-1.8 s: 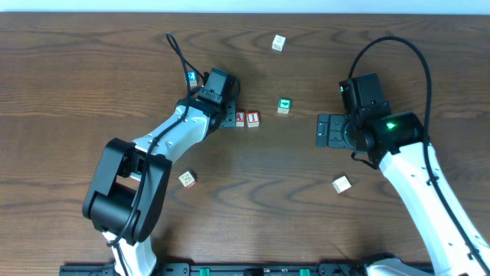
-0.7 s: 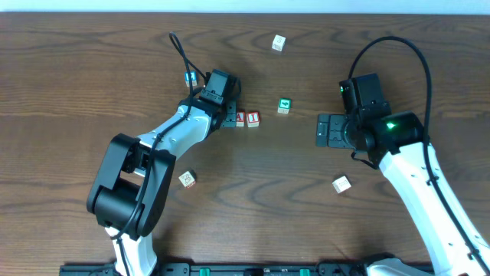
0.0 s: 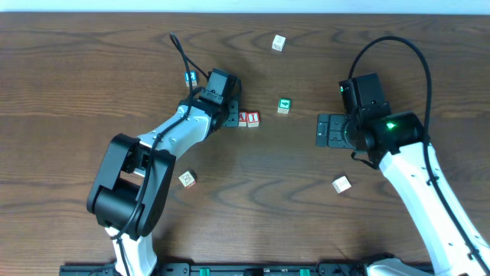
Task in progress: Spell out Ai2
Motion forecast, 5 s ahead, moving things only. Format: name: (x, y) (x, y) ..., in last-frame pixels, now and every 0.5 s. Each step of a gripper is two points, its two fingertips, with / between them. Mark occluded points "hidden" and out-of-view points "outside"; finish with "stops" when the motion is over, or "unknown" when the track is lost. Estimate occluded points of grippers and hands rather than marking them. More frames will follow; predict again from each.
left gripper: (229, 118)/(234, 119) (228, 117)/(233, 117) (204, 100)/(217, 100) (179, 84)/(201, 83) (179, 80)/(199, 80) (184, 79)/(197, 80) (182, 80)/(194, 82) (185, 89)/(198, 91) (225, 121)/(236, 125) (261, 143)/(272, 149) (261, 146)/(272, 151)
right gripper: (325, 133)/(357, 132) (325, 133)/(357, 132) (321, 131)/(353, 130) (317, 129)/(349, 128) (318, 130)/(350, 130) (318, 132)/(351, 132) (320, 132)/(352, 133) (326, 133)/(357, 136) (341, 137)/(372, 144) (351, 139)/(381, 148) (351, 139)/(381, 148)

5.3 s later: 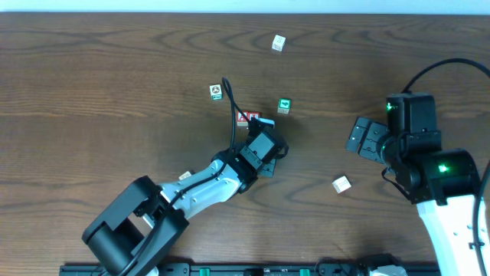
left gripper: (261, 148)/(272, 153) (259, 146)/(275, 153) (257, 146)/(275, 153) (189, 156)/(219, 165) (145, 156)/(176, 163) (144, 152)/(175, 155) stops
right gripper: (351, 139)/(381, 148) (351, 144)/(381, 153) (353, 156)/(382, 166) (334, 161)/(362, 175) (286, 153)/(313, 167) (257, 145)/(283, 158) (255, 147)/(280, 155) (256, 150)/(276, 152) (260, 150)/(273, 151) (265, 144)/(277, 145) (272, 129)/(284, 130)

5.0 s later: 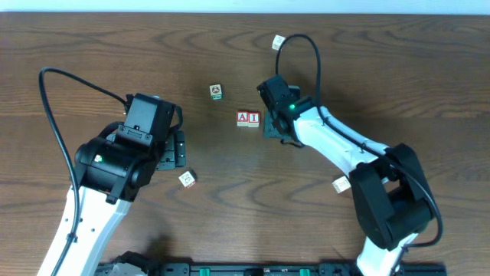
right gripper: (272, 129)/(284, 130) (266, 112)/(279, 112) (266, 120)/(278, 120) (265, 120)/(279, 121) (265, 113)/(283, 116) (279, 113)/(288, 115) (281, 115)/(287, 117) (279, 119)/(285, 120) (277, 119)/(283, 120) (275, 117)/(280, 119) (273, 117)/(279, 119)

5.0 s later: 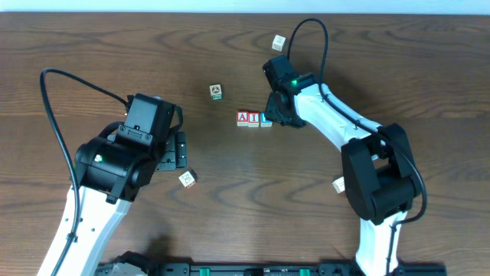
left gripper: (146, 150)/(177, 153) (146, 150)/(177, 153) (146, 150)/(177, 153) (146, 148)/(177, 151) (147, 145)/(178, 148) (113, 150)/(163, 153) (105, 186)/(159, 202) (127, 156)/(174, 159) (124, 169)/(168, 169) (120, 188)/(163, 189) (121, 195)/(163, 195)
right gripper: (273, 117)/(279, 119) (272, 119)/(278, 120) (272, 119)/(277, 120) (280, 114)/(290, 117) (302, 103)/(322, 110) (332, 133)/(367, 140) (341, 158)/(386, 163) (330, 152)/(373, 159) (329, 165)/(372, 168) (343, 158)/(388, 165) (351, 153)/(396, 163)

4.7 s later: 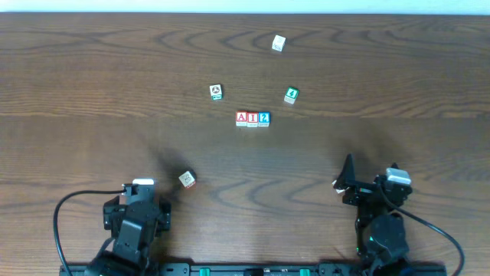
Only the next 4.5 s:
left gripper: (119, 195)/(162, 196) (122, 195)/(164, 194) (119, 160)/(165, 158) (107, 158)/(151, 149) stops
right gripper: (350, 153)/(395, 163) (352, 153)/(397, 163) (352, 153)/(397, 163) (352, 153)/(397, 163) (368, 153)/(412, 168) (384, 153)/(424, 175) (389, 153)/(428, 176) (366, 150)/(410, 162) (361, 150)/(405, 159) (361, 150)/(405, 159)

